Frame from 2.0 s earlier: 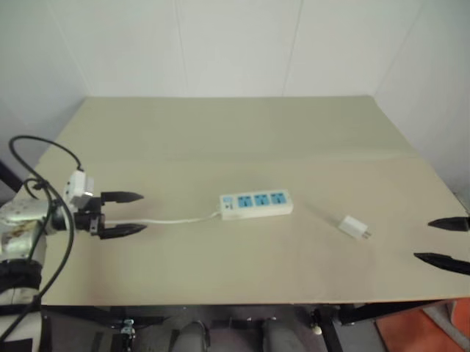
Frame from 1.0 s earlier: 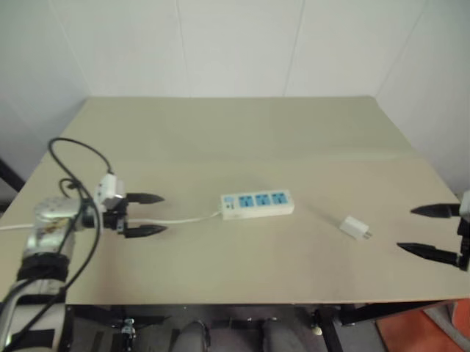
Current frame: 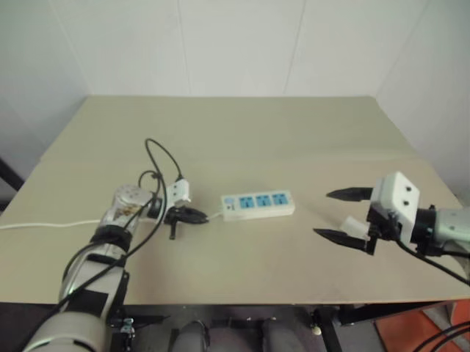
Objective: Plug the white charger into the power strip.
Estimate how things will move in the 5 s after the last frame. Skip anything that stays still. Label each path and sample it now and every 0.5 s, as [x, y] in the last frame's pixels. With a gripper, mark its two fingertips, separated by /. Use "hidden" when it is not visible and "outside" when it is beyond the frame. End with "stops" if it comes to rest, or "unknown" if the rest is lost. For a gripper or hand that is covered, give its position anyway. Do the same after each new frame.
white power strip with blue sockets: [258, 205] [259, 214] [260, 223] [260, 229] [258, 229] [258, 230] [259, 238] stops
white charger: [355, 227] [356, 228] [359, 230] [360, 230] [360, 230] [359, 230] [358, 230] [360, 230] [360, 230] [363, 228] [289, 188]
left gripper: [208, 216]/[209, 221] [209, 216]/[213, 230] [212, 215]/[218, 239] [222, 218]/[230, 248] [230, 219]/[238, 248] [228, 220]/[236, 245] [229, 223]/[232, 252] stops
right gripper: [326, 194]/[312, 229] [322, 199]/[309, 233] [320, 203]/[307, 236] [319, 205]/[306, 237] [322, 203]/[307, 234] [326, 198]/[311, 229] [342, 190]/[330, 218] [352, 208]/[339, 232] [353, 215]/[339, 237] [354, 219]/[346, 230] [281, 175]/[276, 184]

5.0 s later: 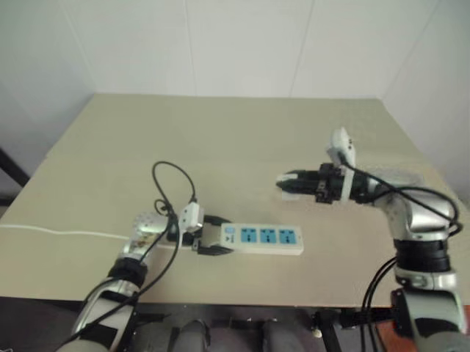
white charger: [289, 188] [253, 202] [247, 216] [249, 221] [248, 220] [248, 222] [247, 224] stops
left gripper: [232, 222]/[234, 250] [229, 222]/[231, 250] [229, 222]/[232, 250] [229, 222]/[232, 250] [229, 222]/[232, 250] [230, 222]/[233, 250] [230, 223]/[233, 251] [230, 224]/[233, 252] [229, 225]/[232, 253] [228, 225]/[231, 253] [221, 218]/[222, 248]
right gripper: [281, 175]/[276, 184] [248, 189]/[242, 200] [241, 204]/[237, 216] [242, 208]/[239, 220] [241, 208]/[237, 219] [241, 210]/[238, 221] [242, 212]/[238, 225] [241, 214]/[238, 227] [240, 216]/[236, 230] [241, 215]/[237, 235] [250, 213]/[247, 243]

